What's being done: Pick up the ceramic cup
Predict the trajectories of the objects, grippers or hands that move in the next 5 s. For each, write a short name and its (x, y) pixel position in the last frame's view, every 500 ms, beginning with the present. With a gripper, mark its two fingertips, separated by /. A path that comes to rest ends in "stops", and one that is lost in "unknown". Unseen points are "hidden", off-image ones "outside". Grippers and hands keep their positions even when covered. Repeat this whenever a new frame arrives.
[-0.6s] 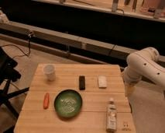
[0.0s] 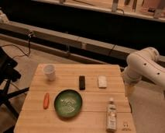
robot gripper: (128, 96)/(122, 74) (127, 95)/(120, 73) (126, 94)/(119, 73) (124, 93)/(117, 72) (123, 92)/(116, 71) (122, 91)/(115, 70) (120, 90)/(113, 69) (119, 89)/(112, 68) (118, 88)/(110, 67) (116, 87)/(109, 67) (113, 85)/(105, 65)

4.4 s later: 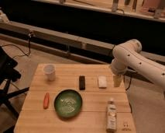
robot gripper: (117, 87)/(109, 67) (113, 86)/(106, 66) (110, 85)/(102, 65) (106, 83)/(98, 64) (103, 82)/(95, 63) (99, 81)/(91, 61) (96, 80)/(87, 60) (92, 78)/(84, 59) (89, 77)/(80, 58) (85, 76)/(76, 57) (82, 75)/(72, 56)

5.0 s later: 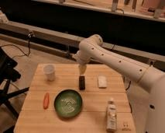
robot gripper: (82, 75)/(72, 56) (80, 75)/(70, 58) (78, 76)/(68, 59) (76, 77)/(66, 60) (74, 78)/(63, 62) (72, 78)/(61, 63) (71, 79)/(59, 65) (69, 80)/(56, 66) (67, 80)/(54, 68) (65, 81)/(52, 69) (64, 81)/(51, 68)

